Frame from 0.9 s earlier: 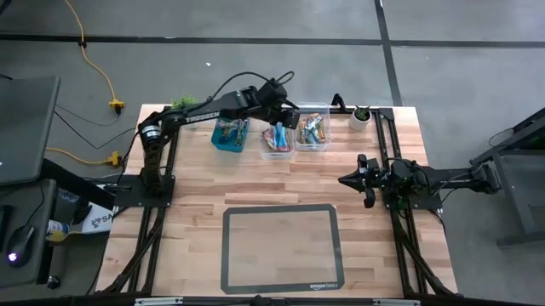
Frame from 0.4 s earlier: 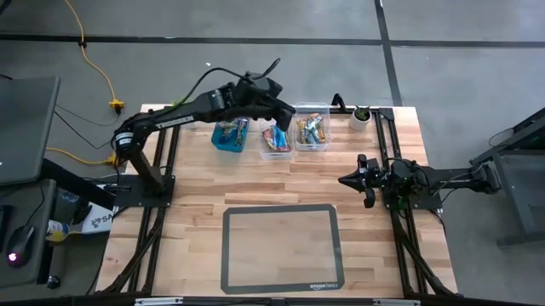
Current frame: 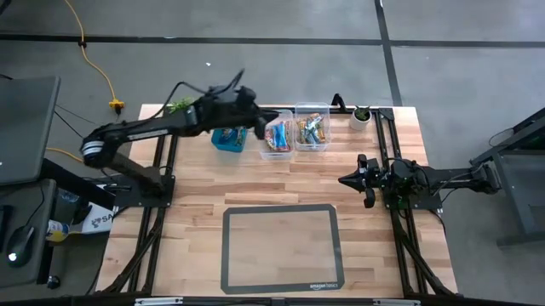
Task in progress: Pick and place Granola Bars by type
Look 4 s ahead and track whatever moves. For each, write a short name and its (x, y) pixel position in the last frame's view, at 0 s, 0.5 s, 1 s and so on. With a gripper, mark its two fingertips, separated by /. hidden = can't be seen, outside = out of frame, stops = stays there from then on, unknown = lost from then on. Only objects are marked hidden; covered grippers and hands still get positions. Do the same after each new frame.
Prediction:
robot's left gripper: (277, 111)/(278, 112) (248, 125)/(248, 125) (232, 138)/(232, 138) (219, 144)/(219, 144) (217, 159)/(217, 159) (214, 163)/(214, 163) (217, 174)/(217, 174) (220, 180)/(220, 180) (221, 181)/(221, 181)

